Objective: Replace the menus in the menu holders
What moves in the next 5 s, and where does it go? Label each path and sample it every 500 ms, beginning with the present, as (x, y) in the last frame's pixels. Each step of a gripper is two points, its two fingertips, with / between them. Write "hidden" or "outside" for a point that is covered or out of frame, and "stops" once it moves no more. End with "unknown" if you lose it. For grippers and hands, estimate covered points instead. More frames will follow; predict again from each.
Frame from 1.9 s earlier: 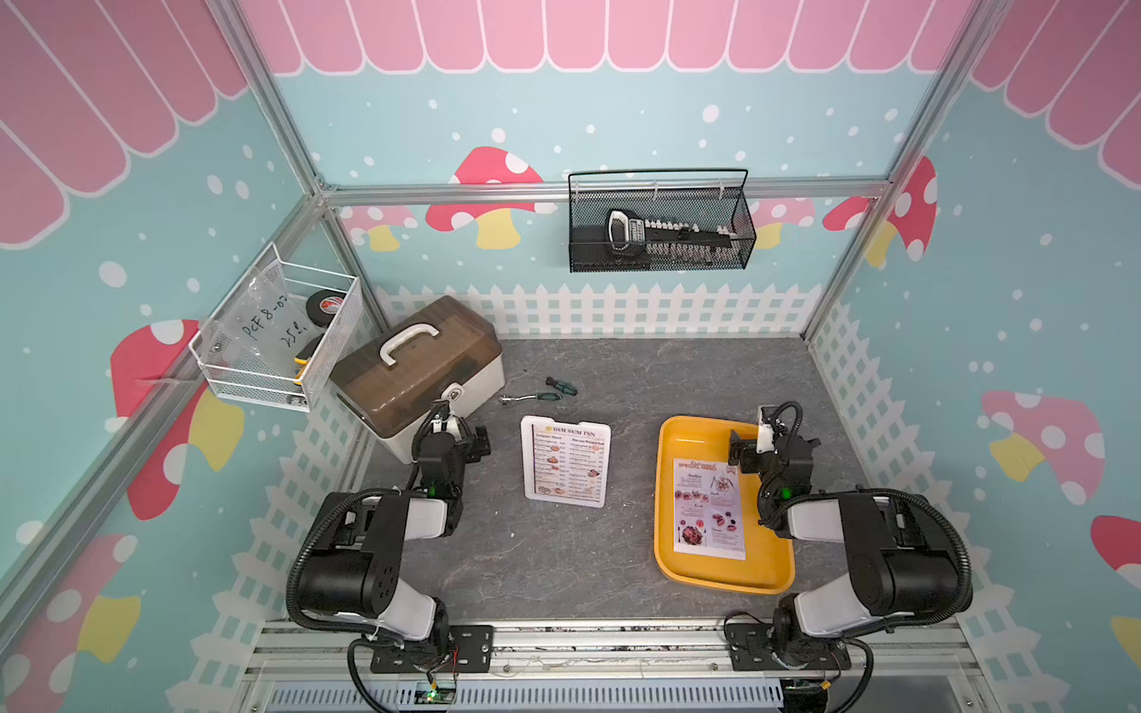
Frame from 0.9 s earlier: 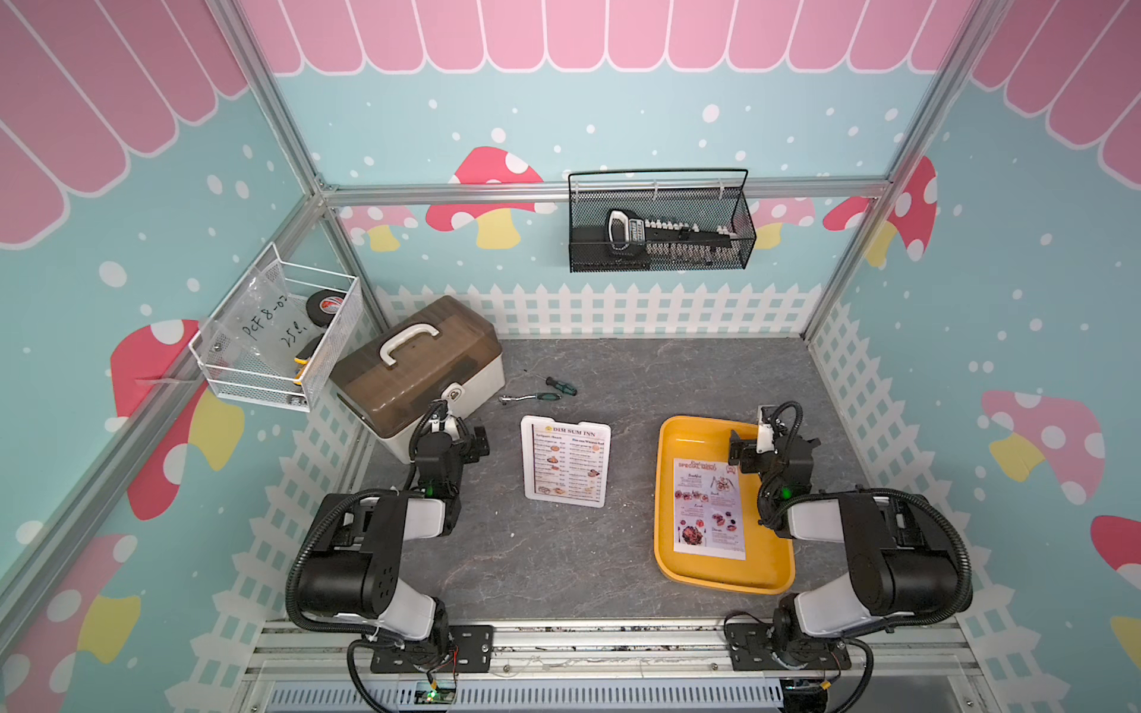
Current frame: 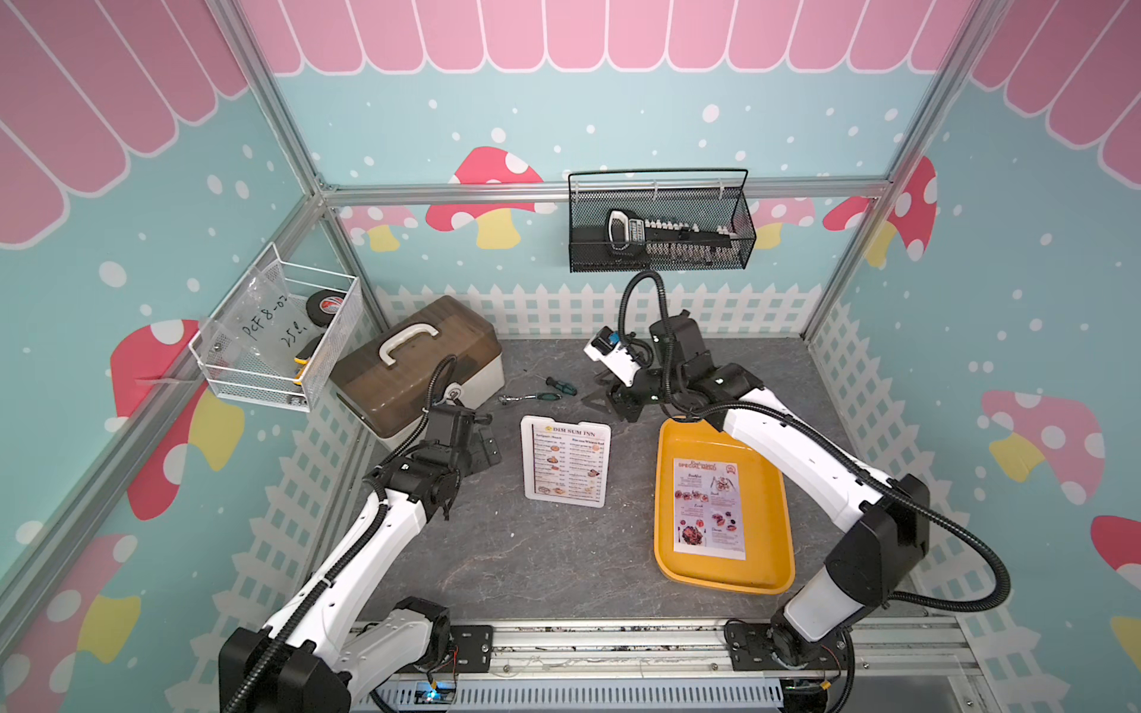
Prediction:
robot's right gripper: (584, 400)/(596, 381) (565, 425)/(571, 413) (564, 428)/(567, 421) (563, 424)/(564, 423) (557, 420)/(558, 419) (557, 412)/(558, 411) (558, 403)/(559, 401) (558, 400)/(566, 393) (559, 406)/(567, 399) stops

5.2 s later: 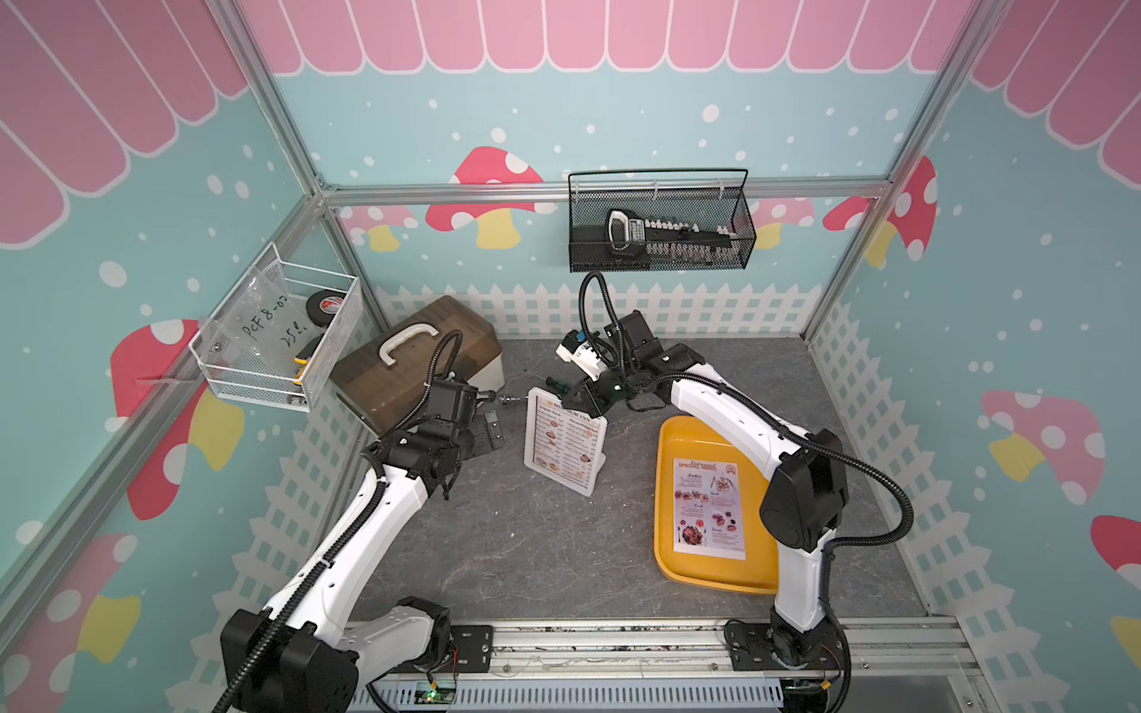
white dim sum menu: (567, 442) (569, 437) (571, 433) (574, 430) (577, 417) (576, 392) (546, 394) (496, 484) (505, 510) stops
robot's left gripper: (445, 441)/(493, 427) (445, 440)/(492, 427) (445, 440)/(492, 426) (444, 436)/(492, 422) (444, 436)/(492, 422) (435, 423)/(484, 409) (388, 403)/(439, 382) (369, 396)/(421, 373) (367, 399)/(419, 376) (408, 409)/(459, 394) (555, 476)/(602, 488)
robot's right gripper: (563, 404)/(565, 403) (563, 403)/(564, 402) (564, 396)/(565, 395) (567, 394)/(568, 394) (568, 391)/(569, 390) (579, 352)/(580, 351) (559, 372)/(559, 371) (487, 465)/(488, 464) (505, 462)/(506, 461) (515, 432)/(532, 415) (690, 476)/(723, 470)

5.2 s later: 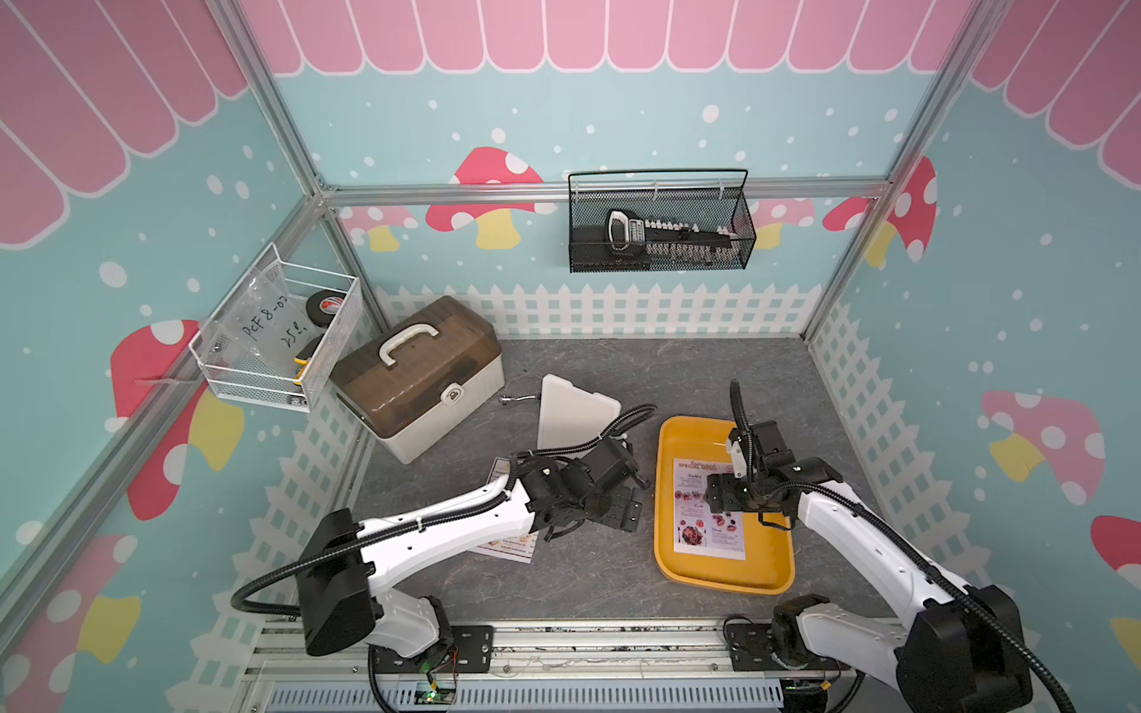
pink special menu: (708, 508) (708, 508) (701, 505) (697, 504) (693, 503) (683, 498) (678, 499) (676, 497) (674, 497) (671, 494) (666, 468)
robot's left gripper: (593, 493)/(638, 507) (633, 492)/(678, 504) (639, 488)/(682, 498) (640, 488)/(682, 497) (641, 489)/(683, 498) (637, 482)/(674, 488) (645, 478)/(668, 481) (650, 478)/(662, 480) (651, 480)/(657, 480) (654, 479)/(654, 479) (666, 447)/(666, 447)
robot's right gripper: (707, 497)/(746, 496) (704, 488)/(745, 496) (689, 477)/(726, 488) (699, 495)/(740, 505) (680, 489)/(717, 500) (668, 484)/(702, 497) (663, 484)/(696, 500) (664, 483)/(695, 498) (663, 482)/(693, 497) (663, 480)/(695, 495) (686, 446)/(715, 454)

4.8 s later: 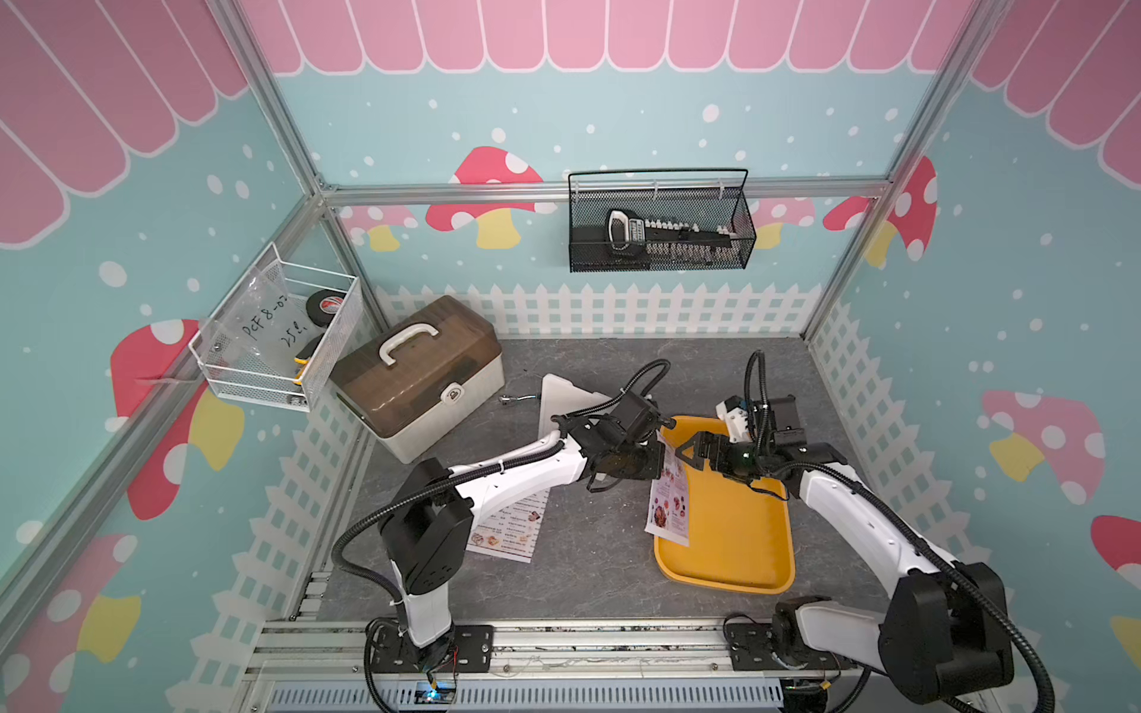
pink special menu: (669, 492) (661, 431) (649, 401) (640, 396) (634, 389) (630, 382) (631, 379) (633, 372) stops
robot's left gripper: (658, 467)/(658, 467) (658, 419)/(659, 419) (642, 391)/(642, 391) (634, 386)/(635, 386) (624, 376)/(625, 376) (607, 371)/(607, 371) (601, 368)/(601, 368) (601, 360)/(601, 360) stops
robot's right gripper: (677, 453)/(709, 464) (687, 448)/(707, 448) (681, 432)/(689, 428) (666, 406)/(669, 399) (656, 396)/(654, 389) (659, 385)/(655, 381) stops

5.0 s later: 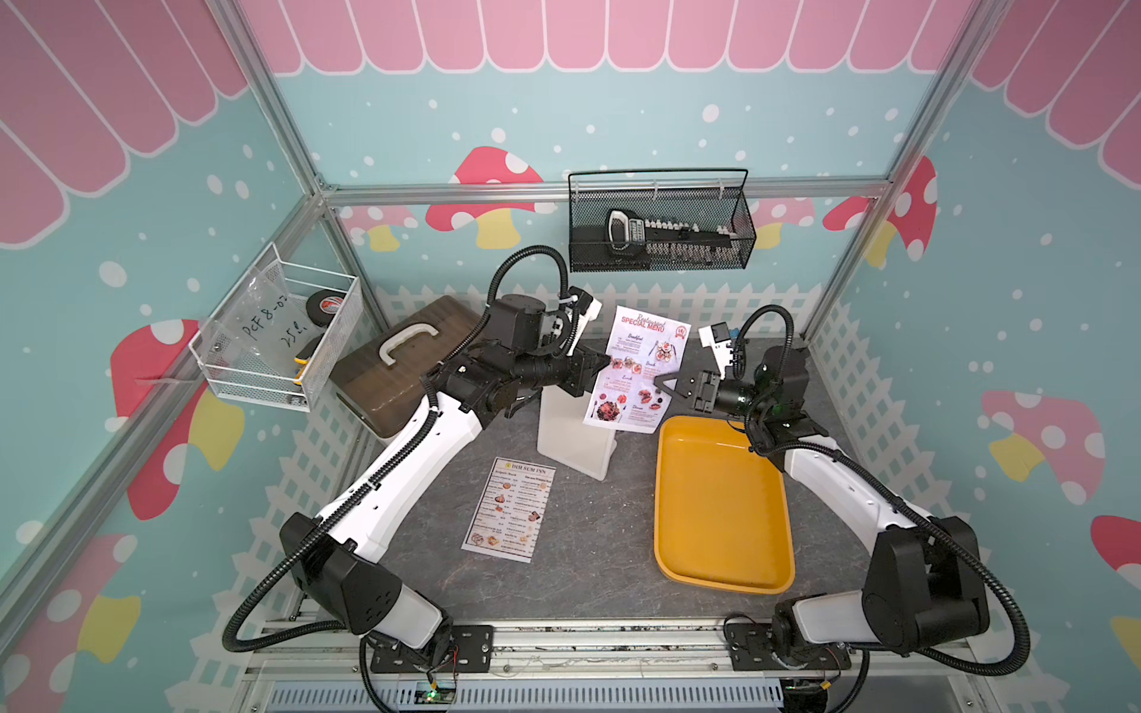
pink special menu: (638, 369) (639, 374) (644, 374) (657, 366) (681, 356) (695, 359) (697, 358) (677, 358) (638, 352) (609, 345) (607, 346)
robot's left gripper: (609, 361)/(609, 361) (610, 362)/(610, 362) (605, 355)/(612, 359) (551, 360)/(588, 369) (572, 444)/(615, 455) (595, 430)/(640, 435) (568, 434)/(610, 437) (535, 449)/(580, 450) (531, 452)/(580, 452) (470, 431)/(516, 415) (464, 428)/(507, 410)
robot's right gripper: (656, 380)/(657, 379) (656, 377)/(657, 377) (658, 376)/(659, 376) (667, 367)/(668, 367) (696, 350)/(697, 350) (701, 355)/(702, 355) (704, 358)/(705, 358) (682, 359)/(683, 359) (639, 349)/(641, 349) (611, 344)/(612, 344) (609, 345)/(611, 345)

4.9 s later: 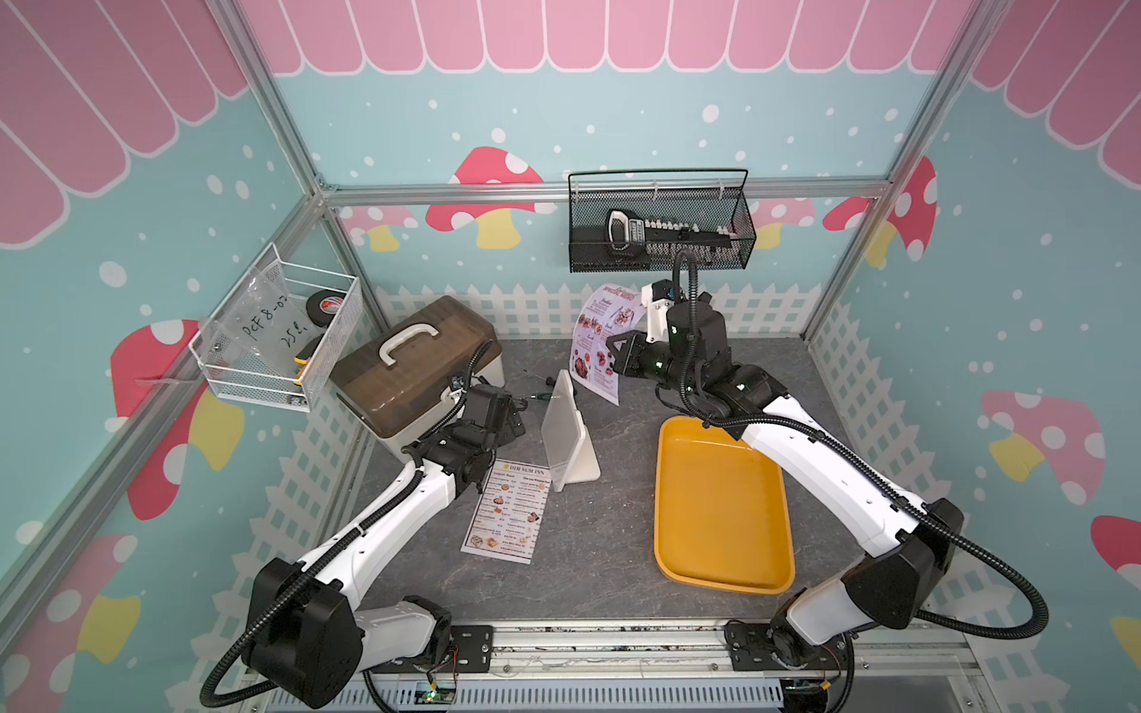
pink special menu: (606, 342) (610, 358) (611, 353) (610, 356) stops

